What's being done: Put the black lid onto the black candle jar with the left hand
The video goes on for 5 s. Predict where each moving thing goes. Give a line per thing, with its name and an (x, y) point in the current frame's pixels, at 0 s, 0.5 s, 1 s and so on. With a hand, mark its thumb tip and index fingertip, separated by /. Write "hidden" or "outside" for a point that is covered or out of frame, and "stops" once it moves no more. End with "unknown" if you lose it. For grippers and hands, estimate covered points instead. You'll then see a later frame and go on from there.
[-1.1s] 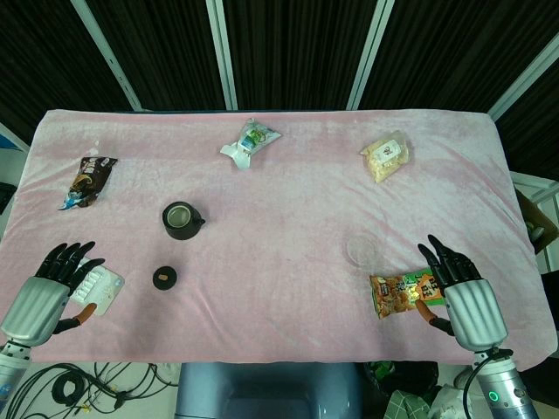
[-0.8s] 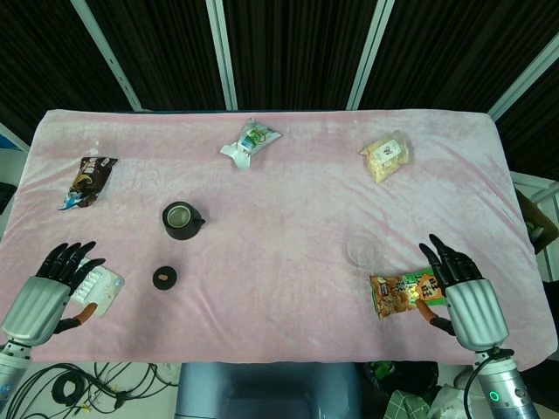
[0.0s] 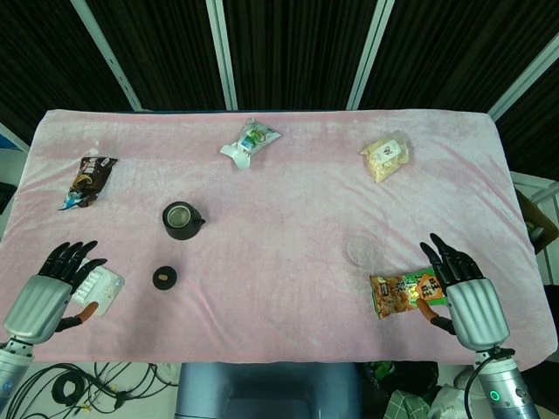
round black lid with wooden knob: (164, 278) (164, 278) (164, 278) (164, 278) (164, 278) (163, 278) (164, 278) (165, 277) (161, 269) (160, 235) (164, 214)
left robot hand: (97, 303)/(107, 260) (137, 298)/(152, 263) (162, 289)/(171, 275) (160, 280)/(164, 267) (162, 280)/(165, 270) (161, 281)/(163, 273) (160, 281)/(163, 272) (160, 279)/(164, 273) (156, 270)/(160, 264) (156, 237)/(159, 230) (160, 216)/(162, 210)

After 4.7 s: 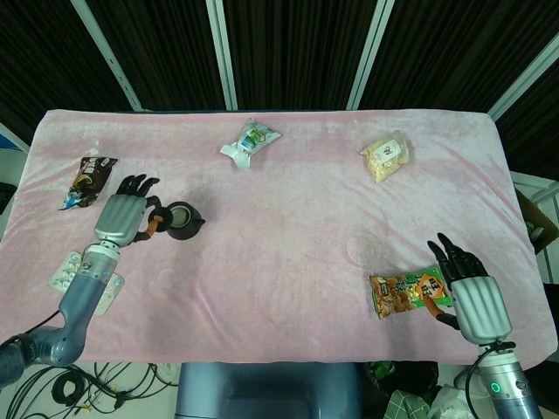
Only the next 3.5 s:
round black lid with wooden knob: (161, 219) (166, 211) (174, 213) stops
left robot hand: (156, 221)/(159, 215) (162, 212)/(164, 206) (173, 214)/(175, 208) (176, 214)/(178, 208) (173, 215)/(175, 209) (176, 218)/(177, 192) (148, 247)/(149, 193) (103, 286)/(107, 237)

